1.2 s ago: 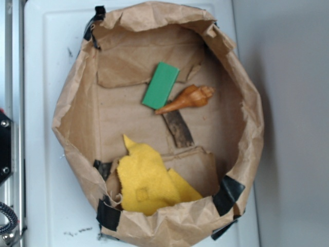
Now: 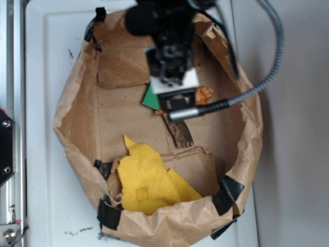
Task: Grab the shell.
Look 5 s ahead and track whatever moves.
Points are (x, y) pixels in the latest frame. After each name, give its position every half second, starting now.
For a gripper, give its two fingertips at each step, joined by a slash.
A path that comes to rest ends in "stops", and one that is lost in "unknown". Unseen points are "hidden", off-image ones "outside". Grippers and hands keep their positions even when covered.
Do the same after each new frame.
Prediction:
green rectangular block: (161, 85) (161, 85) (161, 85) (161, 85) (161, 85) (159, 88) (153, 98) stops
black robot gripper: (153, 59)/(194, 54) (161, 67)/(202, 62) (163, 98)/(205, 94) (166, 104)/(206, 101) (168, 93)/(205, 89) (167, 89)/(204, 84) (165, 104)/(204, 101) (172, 103)/(212, 99) (174, 99)/(215, 96) (175, 98)/(208, 101) (178, 93)/(204, 103)

